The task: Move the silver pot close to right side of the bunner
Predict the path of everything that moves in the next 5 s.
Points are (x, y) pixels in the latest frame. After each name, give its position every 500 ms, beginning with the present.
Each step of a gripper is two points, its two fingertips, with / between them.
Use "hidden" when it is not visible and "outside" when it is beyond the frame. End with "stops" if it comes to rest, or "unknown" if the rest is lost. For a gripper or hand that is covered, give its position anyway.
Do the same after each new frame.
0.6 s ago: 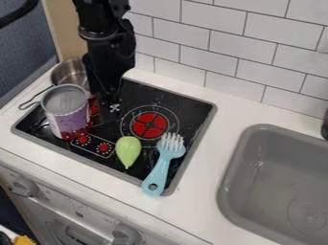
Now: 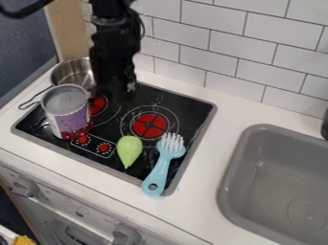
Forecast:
silver pot: (71, 80) (71, 80) (71, 80) (68, 79) (63, 76) (58, 74) (65, 64) (91, 43) (131, 65) (168, 92) (175, 98)
black robot gripper: (100, 95)/(123, 104) (87, 89)/(111, 99) (74, 83)/(100, 94) (70, 82)/(92, 92) (72, 84)/(88, 91) (73, 87)/(84, 90) (81, 81)/(87, 83) (96, 63)/(103, 64) (121, 88)/(128, 90) (145, 119)/(152, 121) (157, 127)/(163, 128)

